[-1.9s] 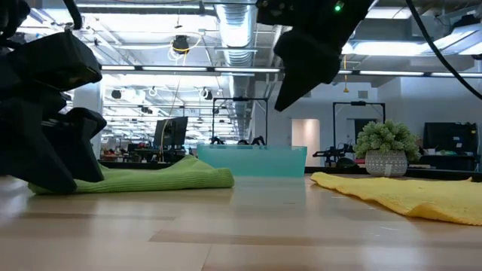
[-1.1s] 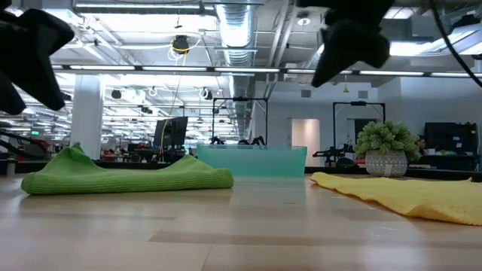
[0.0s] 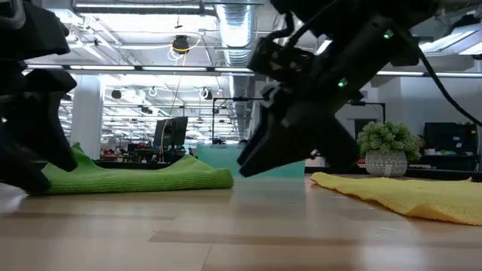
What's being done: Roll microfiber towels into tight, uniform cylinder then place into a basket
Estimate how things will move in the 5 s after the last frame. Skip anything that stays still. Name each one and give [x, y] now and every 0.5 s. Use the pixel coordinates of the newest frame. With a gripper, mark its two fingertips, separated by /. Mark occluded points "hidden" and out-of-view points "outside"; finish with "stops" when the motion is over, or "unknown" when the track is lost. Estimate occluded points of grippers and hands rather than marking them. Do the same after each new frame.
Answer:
green microfiber towel: [127, 177] [127, 177] [127, 177] [127, 177] [127, 177] [130, 177] [135, 175] [140, 174] [145, 172] [167, 174] [168, 171]
robot's left gripper: [75, 168]/[50, 188] [73, 174]/[47, 195] [72, 175]/[47, 196] [72, 175]/[46, 197] [72, 175]/[48, 196] [74, 175]/[60, 191] [64, 186]/[59, 190] [47, 166]/[46, 166] [68, 171]/[68, 172] [98, 175]/[99, 175] [100, 178]/[100, 178]
robot's right gripper: [239, 173]/[237, 162] [222, 180]/[221, 162] [215, 175]/[211, 157] [213, 177]/[212, 165] [215, 179]/[213, 167] [217, 182]/[216, 174] [225, 187]/[226, 186] [220, 170]/[220, 171] [210, 160]/[211, 161] [217, 168]/[218, 169] [217, 170]/[221, 174]

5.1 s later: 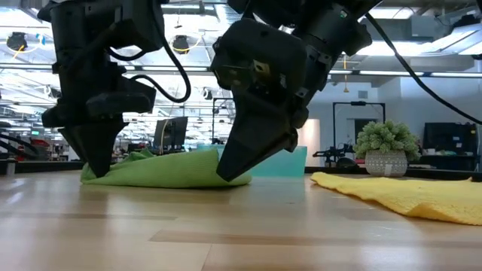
robot's left gripper: [98, 180]/[99, 180] [96, 182]/[97, 183] [96, 183]/[97, 183] [96, 183]/[97, 183] [98, 182]/[100, 183] [93, 177]/[94, 183] [69, 161]/[59, 169] [97, 136]/[78, 146] [109, 159]/[97, 169] [111, 180]/[101, 189] [107, 184]/[96, 192]
robot's right gripper: [219, 172]/[223, 175] [185, 126]/[182, 127] [179, 164]/[179, 161] [194, 171]/[196, 168] [206, 181]/[208, 178] [207, 183]/[209, 180] [208, 184]/[210, 181] [208, 184]/[210, 181] [208, 184]/[210, 181] [208, 185]/[210, 182] [210, 188]/[211, 180]

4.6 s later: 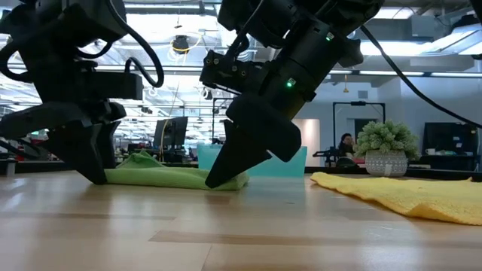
green microfiber towel: [166, 175] [168, 174] [169, 173] [168, 173] [164, 174] [163, 174] [155, 173] [124, 171] [120, 171] [134, 173] [148, 175]
robot's left gripper: [108, 182]/[98, 190] [106, 184]/[96, 192] [106, 185]/[95, 193] [105, 185]/[94, 193] [106, 184]/[95, 192] [106, 181]/[93, 191] [88, 190]/[87, 190] outside [52, 169]/[53, 167] [89, 174]/[90, 173] [86, 177]/[86, 176]
robot's right gripper: [209, 185]/[210, 182] [216, 187]/[215, 177] [213, 152]/[208, 137] [219, 180]/[216, 165] [222, 186]/[224, 176] [223, 185]/[223, 185] [222, 189]/[222, 189] [212, 153]/[211, 155] [214, 185]/[215, 186] [203, 183]/[204, 185] [187, 175]/[193, 181]

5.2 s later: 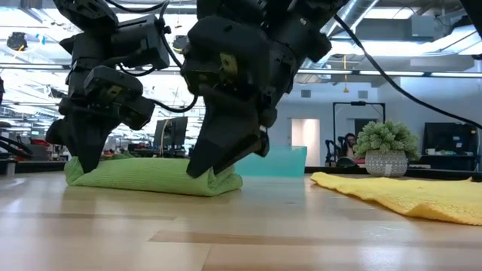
robot's left gripper: [84, 177]/[85, 176] [81, 177]/[82, 177] [81, 177]/[81, 177] [80, 177]/[81, 177] [78, 177]/[79, 177] [86, 179]/[88, 177] [87, 181]/[91, 174] [91, 156]/[89, 152] [100, 117]/[77, 117] [109, 168]/[91, 181] [111, 175]/[97, 186]
robot's right gripper: [190, 170]/[196, 177] [230, 180]/[234, 185] [178, 123]/[174, 122] [182, 148]/[182, 144] [206, 165]/[210, 163] [207, 172]/[211, 170] [208, 188]/[211, 186] [213, 191]/[215, 189] stops

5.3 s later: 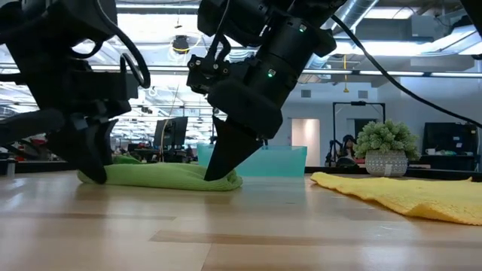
green microfiber towel: [160, 175] [152, 177] [138, 178] [122, 173] [115, 172] [111, 174] [102, 175] [94, 174] [95, 173] [96, 181] [95, 181]
robot's left gripper: [102, 182]/[98, 186] [86, 192]/[85, 192] [62, 187]/[61, 187] [50, 181]/[50, 180] [47, 180]/[46, 179] [44, 180]/[44, 179] [42, 180]/[42, 179] [2, 162]/[1, 160] [30, 158]/[31, 156] [5, 197]/[7, 195] [5, 200]/[6, 199]
robot's right gripper: [214, 194]/[215, 192] [217, 199]/[218, 197] [216, 202]/[215, 195] [222, 176]/[216, 171] [187, 130]/[182, 120] [187, 191]/[185, 178] [189, 206]/[191, 199] [170, 195]/[171, 196] [141, 158]/[141, 159] [163, 185]/[163, 186] [146, 177]/[151, 183]

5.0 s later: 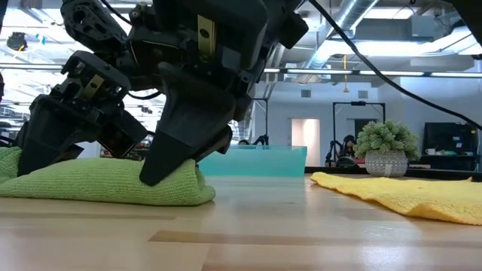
green microfiber towel: [95, 181] [97, 179] [100, 172] [104, 166] [101, 171] [98, 177] [98, 178] [96, 173] [95, 170] [100, 172] [108, 175]
robot's left gripper: [5, 200]/[6, 199] [4, 200]/[5, 199] [3, 200]/[3, 199] [2, 200]/[3, 199] [2, 200]/[3, 199] [3, 200]/[3, 199] [9, 204]/[12, 196] [36, 186]/[35, 168] [64, 126]/[50, 112] [40, 151]/[4, 141] [56, 171]/[32, 167]
robot's right gripper: [146, 177]/[151, 183] [168, 185]/[173, 190] [237, 170]/[239, 170] [158, 84]/[161, 88] [162, 151]/[165, 150] [186, 176]/[189, 174] [187, 190]/[191, 187] [191, 193]/[194, 190] stops

